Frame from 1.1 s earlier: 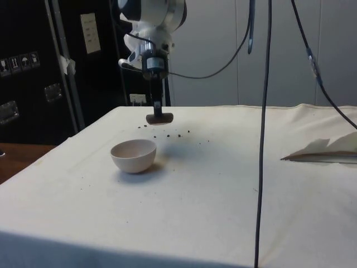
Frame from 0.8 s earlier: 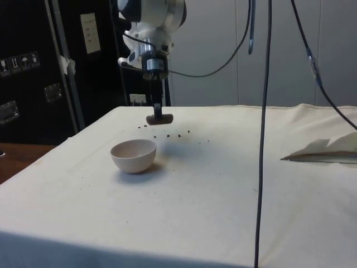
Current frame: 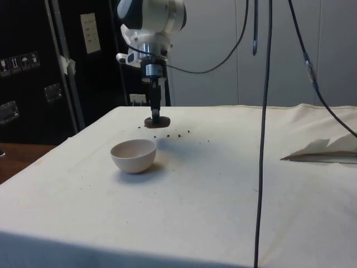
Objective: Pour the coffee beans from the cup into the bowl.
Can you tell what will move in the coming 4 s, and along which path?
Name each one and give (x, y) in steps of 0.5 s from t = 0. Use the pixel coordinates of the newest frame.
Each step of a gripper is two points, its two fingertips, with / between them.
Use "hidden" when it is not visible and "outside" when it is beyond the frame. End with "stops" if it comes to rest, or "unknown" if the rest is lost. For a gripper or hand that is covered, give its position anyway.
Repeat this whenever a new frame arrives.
small brown cup: (157, 122) (158, 122) (160, 122) (163, 123) (164, 128) stops
dark coffee bean: (168, 136) (168, 136) (168, 136) (168, 136) (171, 139) (175, 142) (178, 143) stops
black robot gripper: (156, 123)/(157, 119) (157, 123)/(158, 119) (158, 123)/(160, 118) (163, 125)/(163, 120) (163, 129)/(164, 124) (162, 122)/(163, 117) (160, 113)/(161, 108) (160, 103)/(160, 98) (164, 97)/(165, 93)

